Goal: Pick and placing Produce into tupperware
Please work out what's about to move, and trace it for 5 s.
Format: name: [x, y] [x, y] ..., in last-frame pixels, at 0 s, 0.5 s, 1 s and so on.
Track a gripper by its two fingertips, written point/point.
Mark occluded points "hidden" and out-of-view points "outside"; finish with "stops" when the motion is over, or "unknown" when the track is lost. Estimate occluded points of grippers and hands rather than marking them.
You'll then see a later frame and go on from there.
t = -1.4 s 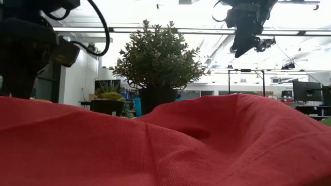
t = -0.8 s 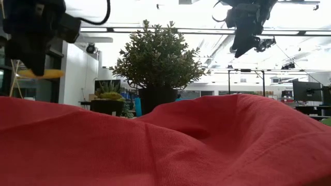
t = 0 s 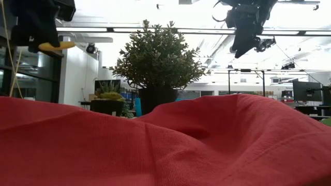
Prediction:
yellow toy banana: [57, 46] [64, 34] [72, 21] [80, 9] hidden hidden hidden hidden hidden hidden hidden
robot's left gripper: [60, 54]/[60, 52] [70, 36]/[71, 35] [74, 27]/[74, 26] [81, 13]/[81, 12] outside outside outside outside outside outside outside
robot's right gripper: [234, 51]/[236, 58] [234, 51]/[236, 58] [234, 51]/[236, 58] [232, 50]/[235, 57] [227, 48]/[231, 56] [226, 49]/[231, 56] [223, 48]/[228, 55] stops

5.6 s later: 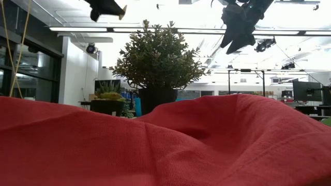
yellow toy banana: [123, 12] [133, 34] hidden hidden hidden hidden hidden hidden hidden hidden hidden
robot's left gripper: [120, 12]/[121, 11] [130, 33]/[130, 32] [139, 44]/[139, 43] [144, 55]/[144, 55] [150, 60]/[150, 60] [150, 72]/[151, 72] [153, 88]/[153, 88] [152, 94]/[153, 94] [152, 94]/[153, 94] [154, 88]/[154, 88] [155, 61]/[155, 61]

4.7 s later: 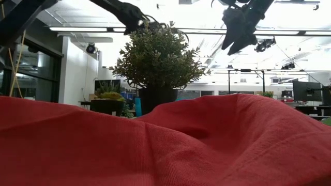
robot's left gripper: [156, 77]/[156, 76] [155, 50]/[155, 50] [147, 19]/[147, 19] outside outside outside outside [98, 6]/[98, 6] [99, 14]/[99, 14] [91, 26]/[91, 26] [86, 34]/[86, 34]
robot's right gripper: [223, 50]/[229, 56] [226, 51]/[231, 57] [228, 52]/[233, 57] [228, 53]/[233, 58] [228, 53]/[233, 58] [235, 55]/[240, 60] [237, 56]/[242, 61] [237, 56]/[242, 61] [237, 56]/[241, 61] [237, 56]/[242, 61] [244, 36]/[247, 45]

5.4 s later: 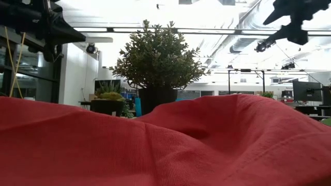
robot's left gripper: [85, 39]/[85, 39] [84, 40]/[84, 40] [83, 44]/[83, 44] [82, 43]/[82, 43] [77, 49]/[77, 49] [70, 45]/[70, 45] [65, 46]/[65, 46] [63, 49]/[63, 49] [62, 50]/[62, 50] stops
robot's right gripper: [263, 26]/[267, 41] [265, 16]/[267, 34] [275, 25]/[280, 45] [312, 48]/[323, 67] [315, 57]/outside [315, 76]/outside [308, 102]/outside [305, 116]/outside [290, 116]/[320, 117] [294, 116]/[327, 117] [298, 119]/outside

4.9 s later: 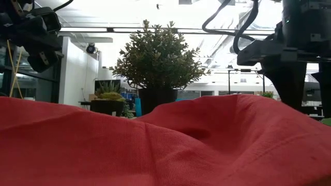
dark toy vegetable: hidden hidden hidden hidden hidden [296, 100] [276, 63] [255, 33] [239, 11] [234, 11] [224, 17]
robot's left gripper: [61, 51]/[61, 51] [61, 51]/[61, 51] [61, 51]/[61, 51] [61, 51]/[61, 51] [61, 51]/[61, 51] [61, 51]/[61, 51] [61, 52]/[61, 52] [63, 52]/[63, 52] [70, 53]/[70, 53] [74, 54]/[74, 54] [76, 51]/[76, 51]
robot's right gripper: [297, 116]/outside [290, 129]/[325, 132] [284, 129]/[317, 131] [296, 130]/[316, 131] [298, 130]/[313, 130] [292, 109]/[306, 111] [271, 63]/[282, 68] [249, 23]/[257, 31] [236, 9]/[240, 17] [232, 6]/[234, 13] [226, 14]/[228, 20]

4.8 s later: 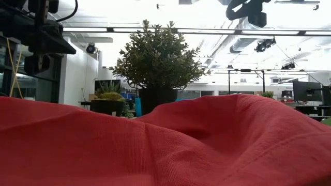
dark toy vegetable: [231, 14] [215, 20] [197, 33] [186, 41] hidden hidden [176, 97] hidden hidden hidden hidden
robot's right gripper: [229, 12]/[230, 19] [216, 16]/[217, 23] [196, 34]/[198, 40] [180, 47]/[182, 51] [173, 64]/[176, 67] [171, 85]/[175, 87] [175, 95]/[179, 96] [176, 97]/[181, 98] [176, 96]/[182, 98] [178, 84]/[184, 85] [201, 71]/[206, 71]

